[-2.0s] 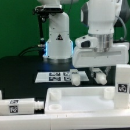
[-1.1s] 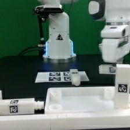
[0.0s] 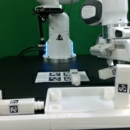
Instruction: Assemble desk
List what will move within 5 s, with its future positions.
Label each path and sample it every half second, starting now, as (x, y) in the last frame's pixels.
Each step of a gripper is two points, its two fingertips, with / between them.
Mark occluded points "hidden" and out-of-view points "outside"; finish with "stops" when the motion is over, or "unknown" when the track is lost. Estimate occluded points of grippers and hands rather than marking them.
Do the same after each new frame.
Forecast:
white desk leg: (112, 72) (112, 77) (108, 77) (108, 79) stops
gripper: (120, 71)/(114, 70) (118, 76)/(110, 76) (112, 76)/(105, 76) (115, 71)/(98, 71) (120, 69)/(105, 67) (116, 69)/(112, 67) (115, 69)/(118, 67) (107, 70)/(122, 67) (104, 70)/(123, 68) (103, 74)/(122, 73) (102, 77)/(121, 74)

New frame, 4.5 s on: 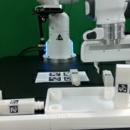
white desk leg: (108, 79) (108, 79) (108, 79) (108, 79) (108, 79) (108, 79) (107, 78) (104, 75) (99, 67) (93, 53) (94, 49)
gripper: (103, 74)/(122, 73) (102, 77)/(121, 74) (101, 74)/(120, 73) (99, 76)/(117, 74) (97, 76)/(116, 76) (97, 75)/(115, 75) (97, 78)/(115, 80) (102, 79)/(111, 80) (93, 66)/(102, 66) (89, 55)/(99, 55) (87, 42)/(99, 40)

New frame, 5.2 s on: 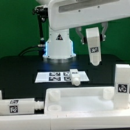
white desk leg: (94, 46) (81, 53) (64, 64) (56, 72) (54, 77) (52, 84) (51, 87) (51, 87) (50, 87) (52, 87) (55, 87)
white desk top: (87, 101) (87, 101) (87, 101) (87, 101) (87, 101) (87, 101) (84, 101) (84, 101) (84, 101) (86, 101) (89, 100)
white desk leg: (122, 87) (122, 87) (122, 87) (122, 87) (122, 87) (121, 87) (118, 87) (118, 87) (118, 87) (121, 86) (123, 86)
gripper: (88, 43)/(99, 41) (72, 48)/(85, 47) (53, 57)/(66, 56) (48, 65)/(61, 65) (47, 72)/(60, 71) (45, 75)/(58, 75) (45, 79)/(57, 79) (44, 78)/(67, 78) (40, 77)/(69, 74) (42, 80)/(65, 78) (47, 80)/(57, 81)

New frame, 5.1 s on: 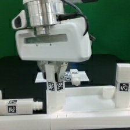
white desk leg: (56, 87) (57, 87) (56, 87) (56, 87) (56, 88) (58, 88) (59, 88) (56, 88) stops
gripper: (48, 80)/(57, 81) (52, 79)/(54, 81) (45, 78)/(68, 78) (41, 79)/(69, 76) (47, 78)/(59, 78) (52, 78)/(54, 81) (55, 77)/(56, 81) (52, 77)/(66, 81) (47, 78)/(72, 78) (51, 78)/(60, 79) (55, 78)/(57, 81)

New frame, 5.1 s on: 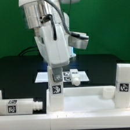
gripper: (55, 78)/(57, 81) (49, 76)/(68, 76) (40, 78)/(68, 75) (45, 78)/(64, 76) (49, 77)/(57, 79) (51, 76)/(54, 79) (56, 77)/(54, 80) (53, 77)/(70, 80) (47, 77)/(72, 78) (53, 76)/(62, 78) (59, 76)/(59, 79)

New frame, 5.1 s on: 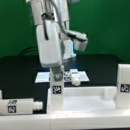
white desk leg: (57, 89) (57, 89) (56, 89) (56, 89) (56, 89) (56, 88) (55, 86) (54, 85) (80, 77) (114, 68) (129, 65)
white desk top: (90, 101) (90, 101) (90, 101) (90, 101) (90, 101) (89, 99) (89, 98) (88, 96) (96, 91) (105, 84) (112, 82)
white desk leg: (124, 87) (124, 87) (124, 87) (124, 87) (124, 87) (124, 86) (123, 85) (123, 84) hidden hidden hidden
gripper: (59, 76)/(58, 80) (60, 76)/(57, 80) (70, 58)/(66, 63) (78, 63)/(76, 69) (81, 66)/(82, 72) (81, 84)/(83, 91) (85, 89)/(87, 97) (86, 92)/(87, 92) (94, 69)/(95, 70) (91, 71)/(93, 72) (85, 76)/(87, 76)

